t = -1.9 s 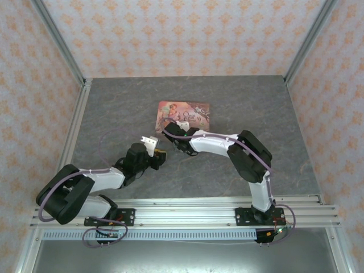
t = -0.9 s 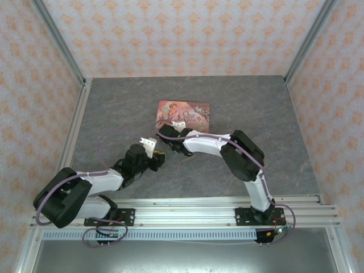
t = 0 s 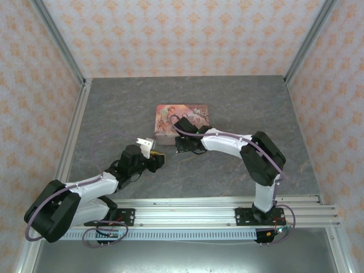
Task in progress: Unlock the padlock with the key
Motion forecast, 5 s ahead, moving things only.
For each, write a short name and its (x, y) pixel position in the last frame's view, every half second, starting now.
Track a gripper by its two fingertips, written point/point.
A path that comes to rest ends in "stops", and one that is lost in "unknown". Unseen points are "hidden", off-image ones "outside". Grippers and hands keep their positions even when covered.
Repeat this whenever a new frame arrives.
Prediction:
pink illustrated box: (182, 123) (180, 123) (180, 123) (182, 119) (181, 117) (180, 116) (179, 115) (179, 115) (179, 115) (177, 116) (176, 119)
small teal padlock: (180, 148) (177, 145) (177, 146) (177, 140) (176, 134) (174, 132) (173, 130) (172, 130) (172, 130) (172, 131) (172, 136)
small metal key: (177, 152) (176, 150) (175, 151) (173, 146) (171, 139) (170, 137) (169, 135) (168, 134) (168, 134) (169, 136) (170, 142)
robot's left gripper: (159, 153)/(165, 156) (166, 154)/(170, 155) (170, 150)/(173, 151) (170, 147)/(173, 147) (167, 138)/(170, 138) (166, 137)/(168, 136) (167, 138)/(169, 137) (168, 136)/(169, 135) (169, 134)/(169, 134) (168, 135)/(169, 135) (170, 145)/(170, 145)
robot's right gripper: (181, 145)/(183, 145) (178, 145)/(179, 145) (178, 146)/(179, 146) (177, 142)/(177, 142) (175, 138)/(175, 139) (173, 136)/(173, 136) (172, 134)/(172, 134) (172, 132)/(172, 132) (172, 133)/(172, 133) (171, 133)/(171, 133) (172, 141)/(172, 141)

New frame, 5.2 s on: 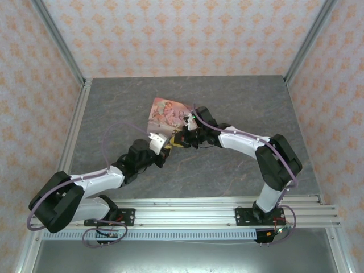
pink illustrated box: (175, 121) (175, 122) (176, 123) (176, 124) (176, 126) (177, 129) (178, 130) (183, 129) (181, 126) (183, 121) (181, 121)
small teal padlock: (172, 139) (173, 141) (173, 144) (174, 147) (176, 150) (178, 153) (181, 154) (185, 153) (179, 149) (176, 142) (173, 142)
small metal key: (170, 145) (171, 148) (173, 150) (174, 153) (177, 156) (179, 160) (182, 161) (187, 159) (179, 155) (174, 147) (171, 147)
robot's left gripper: (171, 147)/(171, 147) (171, 154)/(171, 154) (174, 156)/(174, 156) (173, 156)/(176, 158) (166, 157)/(172, 160) (159, 153)/(165, 156) (165, 152)/(171, 154) (169, 150)/(174, 151) (168, 150)/(172, 150) (163, 150)/(166, 147) (163, 149)/(164, 145)
robot's right gripper: (172, 143)/(172, 143) (172, 148)/(172, 148) (174, 150)/(174, 150) (175, 150)/(175, 150) (179, 150)/(179, 150) (184, 153)/(184, 153) (184, 156)/(184, 156) (189, 155)/(189, 155) (181, 150)/(181, 150) (177, 143)/(178, 143) (175, 144)/(175, 144)

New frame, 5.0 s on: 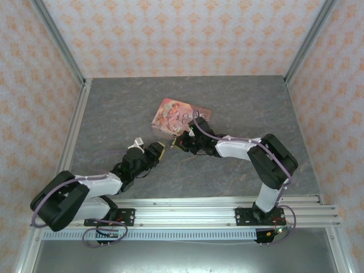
robot's left gripper: (163, 149)/(164, 145) (169, 150)/(169, 147) (167, 146)/(167, 142) (169, 147)/(170, 143) (170, 144)/(170, 144) (171, 143)/(171, 143) (173, 142)/(173, 142) (175, 150)/(176, 150) (173, 155)/(174, 155) stops
robot's right gripper: (175, 144)/(175, 144) (174, 143)/(174, 143) (174, 142)/(174, 143) (173, 142)/(174, 142) (173, 142)/(174, 142) (174, 141)/(174, 141) (175, 140)/(175, 140) (177, 146)/(177, 146) (174, 150)/(175, 150) (181, 138)/(186, 140) (181, 146)/(189, 149)

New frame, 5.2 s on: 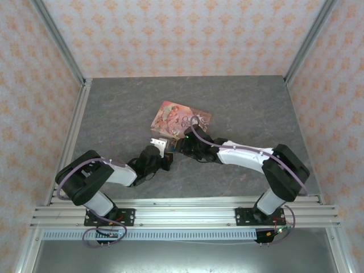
pink illustrated box: (180, 123) (180, 123) (180, 123) (180, 123) (180, 123) (181, 124) (182, 125) (183, 126) (183, 129) (185, 129) (188, 129)
small teal padlock: (172, 147) (172, 147) (173, 147) (173, 147) (173, 148) (173, 149) (175, 152) (177, 154) (180, 157) (186, 155) (189, 156)
small metal key: (171, 153) (171, 153) (171, 152) (171, 152) (171, 152) (172, 154) (173, 156) (175, 158) (180, 163) (187, 160) (192, 162)
robot's left gripper: (172, 154)/(173, 154) (172, 154)/(172, 154) (167, 153)/(174, 155) (151, 142)/(159, 142) (154, 139)/(160, 138) (152, 134)/(158, 133) (151, 135)/(157, 133) (150, 135)/(156, 133) (149, 135)/(156, 134) (149, 138)/(155, 137) (148, 140)/(154, 139)
robot's right gripper: (178, 146)/(187, 150) (172, 147)/(181, 149) (176, 145)/(185, 147) (184, 142)/(193, 145) (177, 151)/(184, 153) (173, 148)/(180, 150) (172, 147)/(177, 148) (177, 150)/(177, 150) (185, 152)/(185, 152) (191, 150)/(191, 149) (193, 154)/(194, 154)

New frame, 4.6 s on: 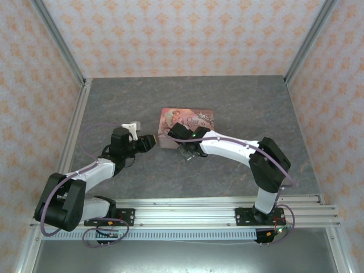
pink illustrated box: (186, 129) (189, 129) (192, 127) (195, 126) (196, 125) (200, 126) (207, 126) (201, 125) (194, 125) (189, 128) (184, 130)
small teal padlock: (187, 155) (190, 156) (195, 152) (199, 150) (202, 150) (204, 152) (210, 153) (198, 152) (192, 152) stops
small metal key: (189, 159) (193, 162) (197, 157) (201, 154) (204, 154) (207, 156) (211, 158) (198, 156) (191, 157) stops
robot's left gripper: (149, 139)/(155, 138) (148, 139)/(154, 138) (145, 139)/(151, 138) (144, 140)/(151, 138) (156, 131)/(162, 130) (171, 135)/(177, 134) (174, 132)/(180, 131) (162, 135)/(169, 134) (133, 131)/(141, 128) (136, 135)/(144, 133) (138, 140)/(145, 137)
robot's right gripper: (191, 149)/(192, 149) (193, 154)/(193, 154) (201, 150)/(201, 150) (203, 148)/(203, 148) (204, 144)/(205, 145) (209, 150)/(209, 150) (215, 150)/(215, 150) (207, 145)/(207, 145) (181, 150)/(182, 150) (195, 155)/(195, 155) (193, 153)/(193, 153)

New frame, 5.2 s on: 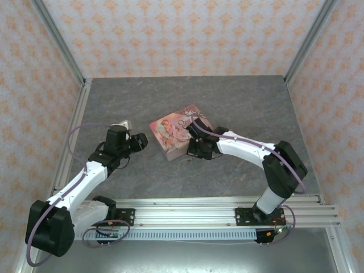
pink illustrated box: (182, 131) (187, 130) (193, 128) (196, 127) (197, 127) stops
small teal padlock: (192, 153) (196, 150) (200, 148) (204, 146) (208, 144) (212, 143) (205, 152) (195, 161) (187, 166) (179, 170) (176, 172)
small metal key: (191, 159) (194, 156) (198, 153) (202, 151) (208, 149) (214, 148) (205, 158) (194, 168) (187, 172) (179, 176) (176, 178)
robot's left gripper: (138, 140)/(145, 138) (160, 136)/(168, 135) (172, 133)/(179, 132) (177, 130)/(184, 129) (180, 131)/(186, 130) (178, 131)/(185, 130) (165, 128)/(175, 128) (130, 138)/(151, 137) (117, 152)/(139, 149) (116, 152)/(138, 149) (107, 133)/(129, 133)
robot's right gripper: (193, 153)/(194, 153) (197, 152)/(197, 152) (201, 151)/(201, 151) (207, 148)/(207, 148) (212, 142)/(212, 142) (217, 140)/(217, 140) (217, 145)/(217, 145) (187, 169)/(188, 169) (170, 173)/(171, 173) (177, 165)/(188, 165) (230, 132)/(253, 137)

